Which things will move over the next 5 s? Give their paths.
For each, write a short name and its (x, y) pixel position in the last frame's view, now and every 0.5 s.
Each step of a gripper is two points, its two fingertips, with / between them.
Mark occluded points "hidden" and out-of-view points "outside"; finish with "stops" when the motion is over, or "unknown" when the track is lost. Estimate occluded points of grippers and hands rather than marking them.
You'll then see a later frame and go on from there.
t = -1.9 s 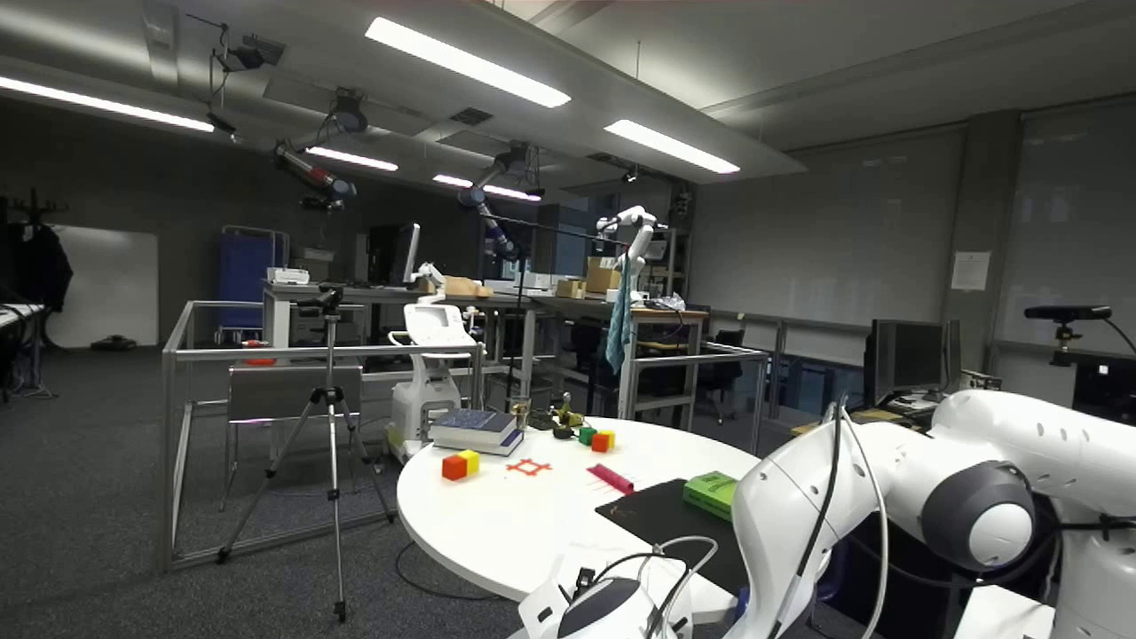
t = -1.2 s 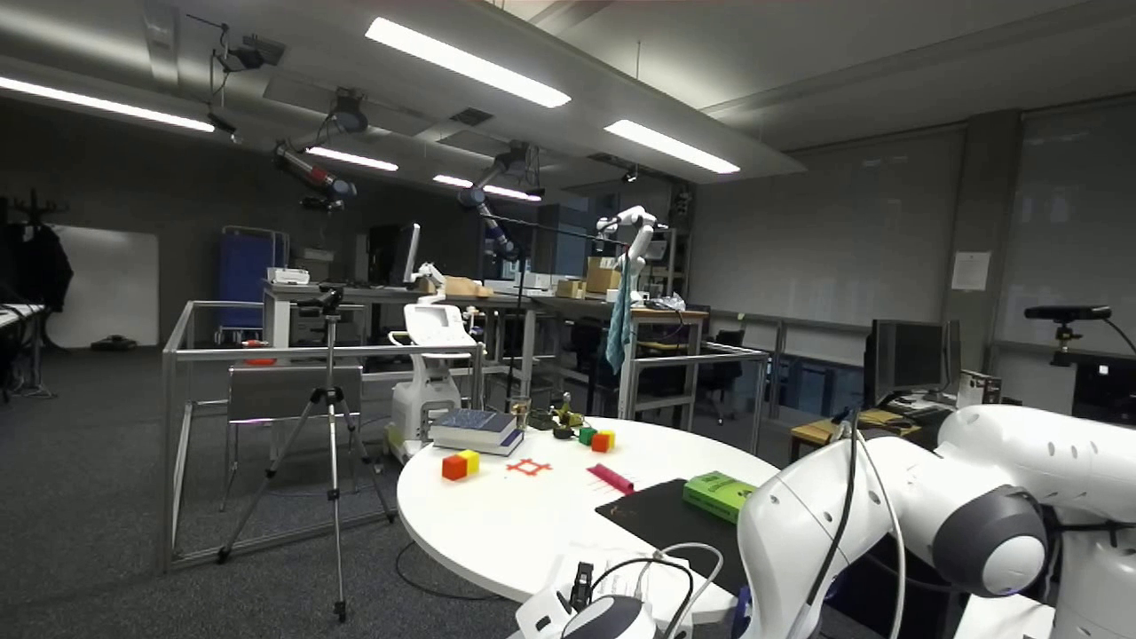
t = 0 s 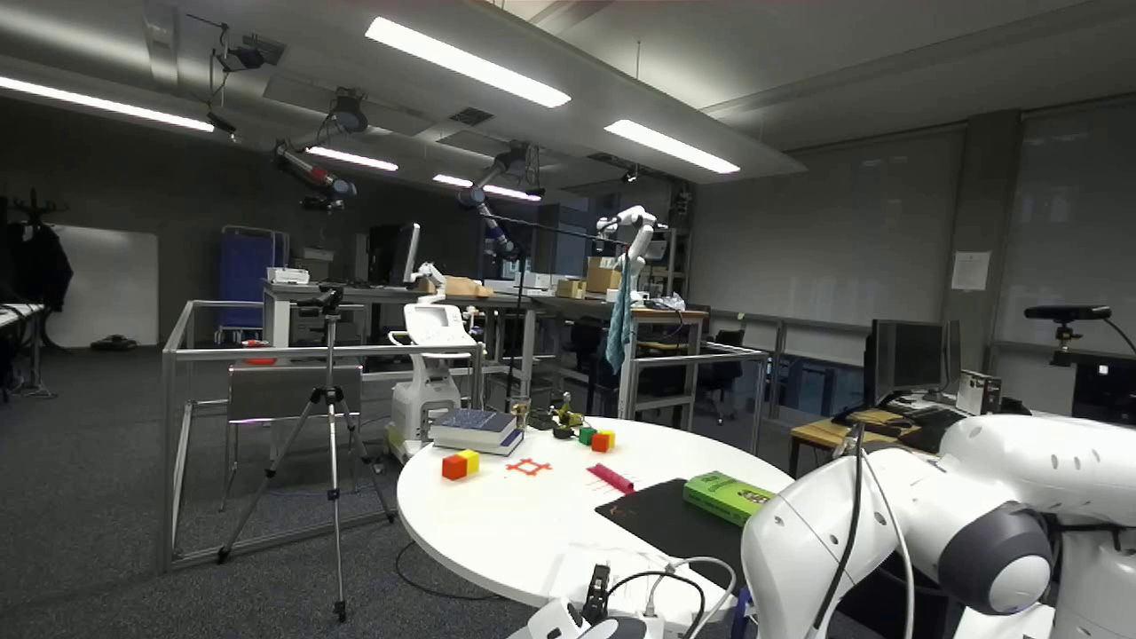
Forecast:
white book: (621, 584) (621, 584) (621, 584) (621, 584) (623, 587) (622, 591) (621, 595) (619, 590) (614, 566) (611, 526) (617, 490)
gripper: (602, 569)/(596, 618) (602, 569)/(596, 618) (611, 565)/(605, 613) (613, 566)/(608, 613) (615, 587)/(613, 611) (615, 590)/(613, 612) (607, 592)/(605, 615) (600, 588)/(600, 611) (596, 564)/(594, 586) (597, 523)/(594, 544) (607, 486)/(605, 506)

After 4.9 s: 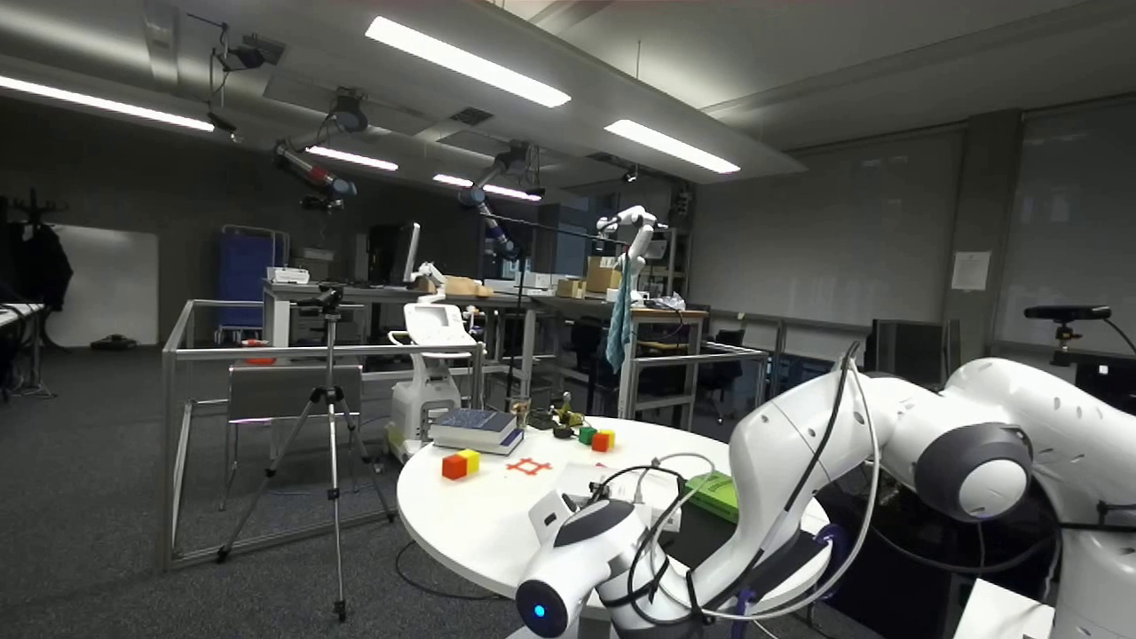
white book: (616, 493) (628, 469) (651, 455) (681, 448) (713, 451) (725, 453) (737, 455) (745, 456) (746, 457) (750, 463) (762, 469)
gripper: (605, 491)/(603, 510) (625, 462)/(625, 480) (649, 433)/(649, 449) (686, 440)/(684, 456) (728, 450)/(724, 466) (739, 440)/(734, 455) (738, 443)/(732, 457) (737, 446)/(731, 460) (737, 448)/(731, 462) (743, 453)/(736, 466) (757, 452)/(750, 464)

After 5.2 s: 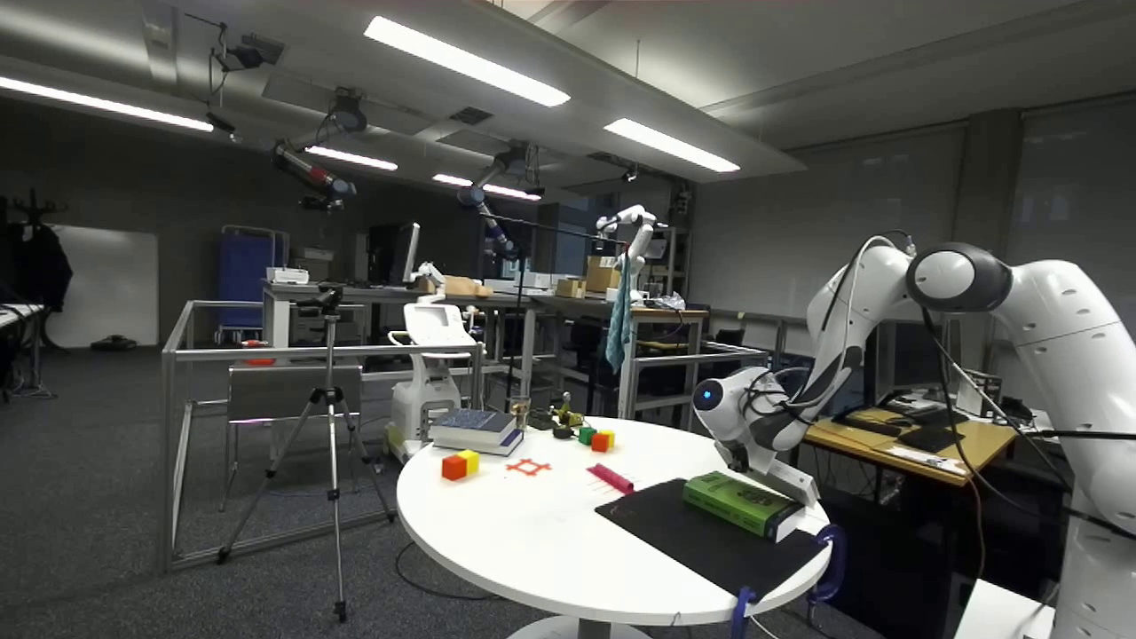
white book: (767, 472) (761, 475) (754, 475) stops
gripper: (758, 454)/(751, 467) (750, 458)/(745, 471) (737, 455)/(733, 468) stops

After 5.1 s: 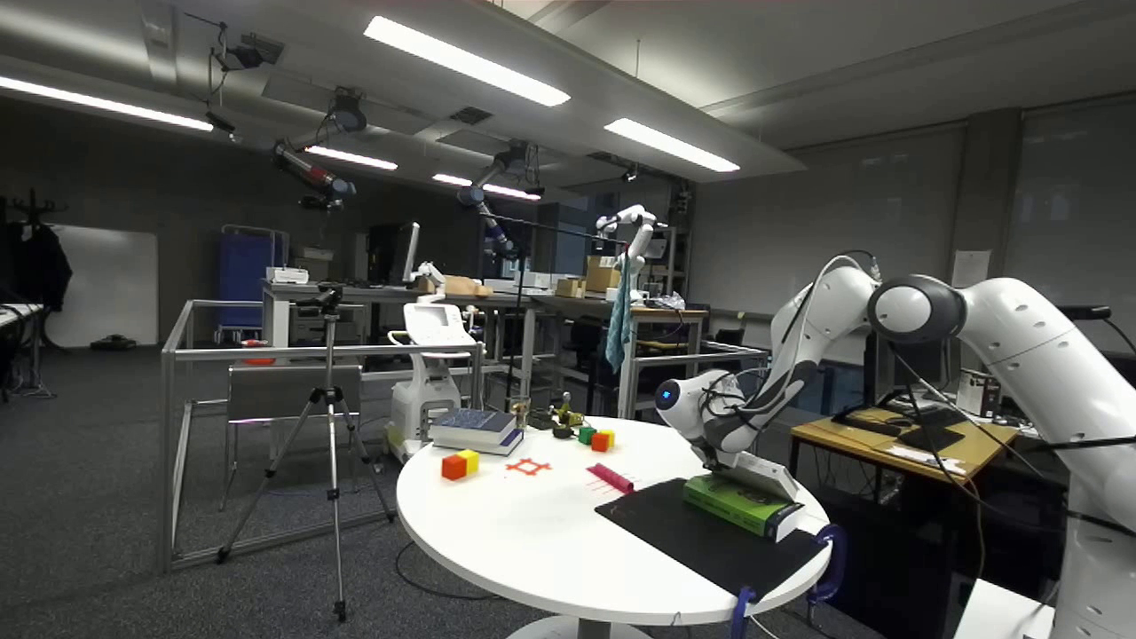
gripper: (733, 452)/(729, 465) (738, 454)/(733, 467) (738, 454)/(733, 467) (737, 454)/(732, 468) (734, 448)/(724, 477) (724, 445)/(712, 474) (720, 442)/(706, 470) (706, 458)/(688, 482) (701, 475)/(682, 493) (706, 490)/(688, 506) (709, 498)/(692, 514)

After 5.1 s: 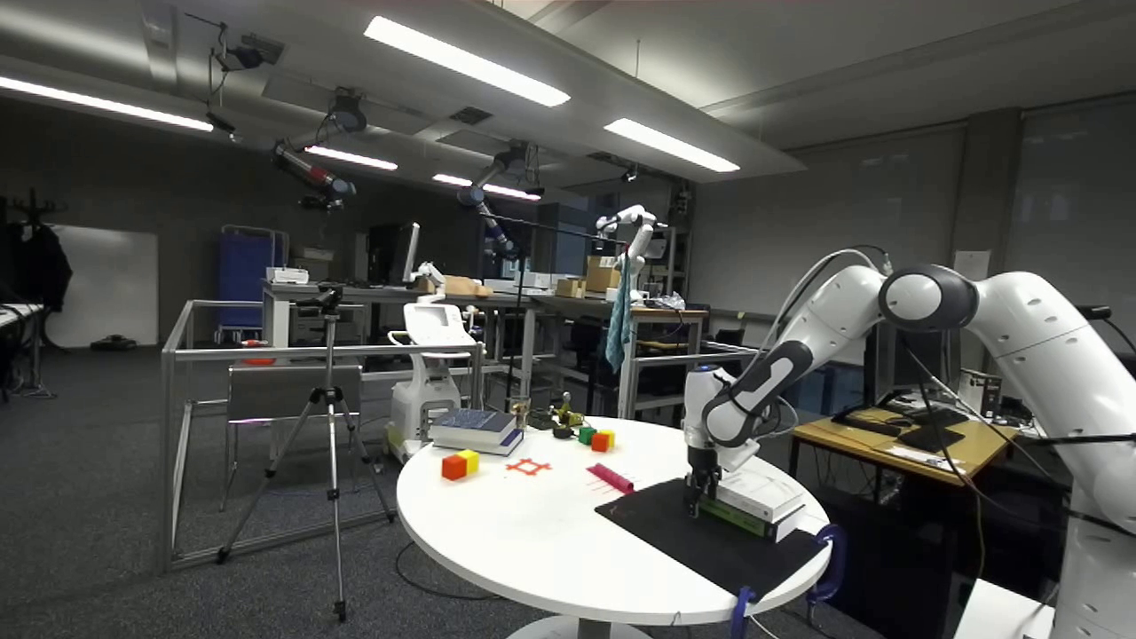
gripper: (711, 499)/(694, 515) (719, 498)/(703, 513) (726, 494)/(710, 509) (731, 495)/(715, 509) (732, 494)/(716, 509) (726, 476)/(710, 490) (739, 428)/(715, 435) (777, 413)/(746, 415) (800, 423)/(766, 420) (796, 438)/(763, 429) (790, 439)/(758, 430)

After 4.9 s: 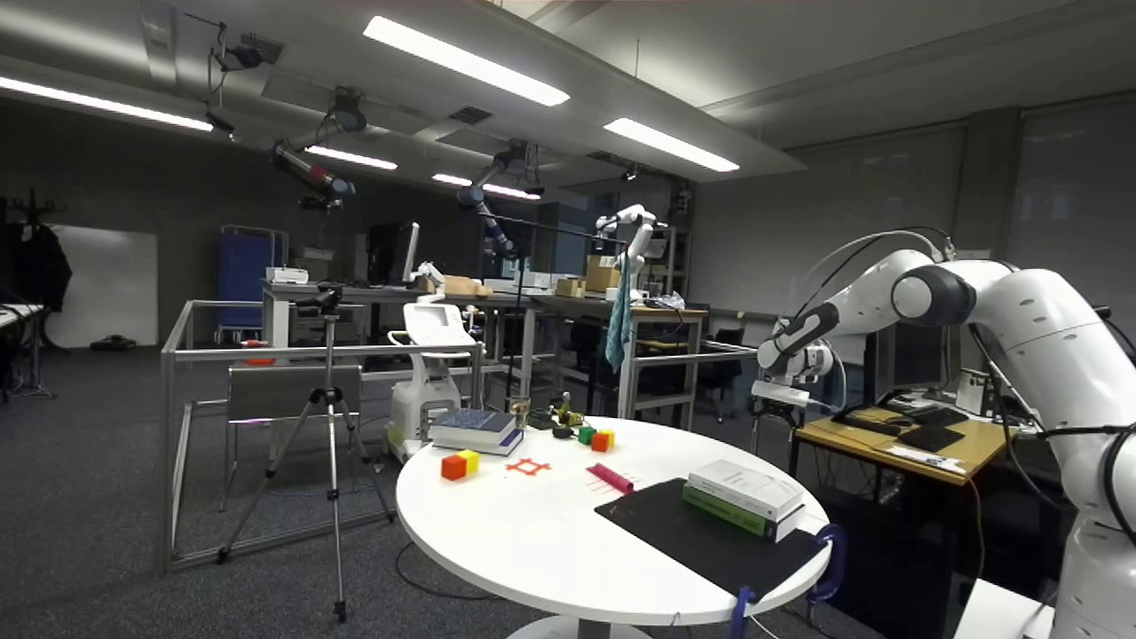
gripper: (790, 439)/(758, 430) (790, 441)/(758, 432) (788, 450)/(758, 438) (783, 469)/(754, 457) (779, 480)/(750, 468) (778, 488)/(748, 477) (770, 489)/(740, 478) stops

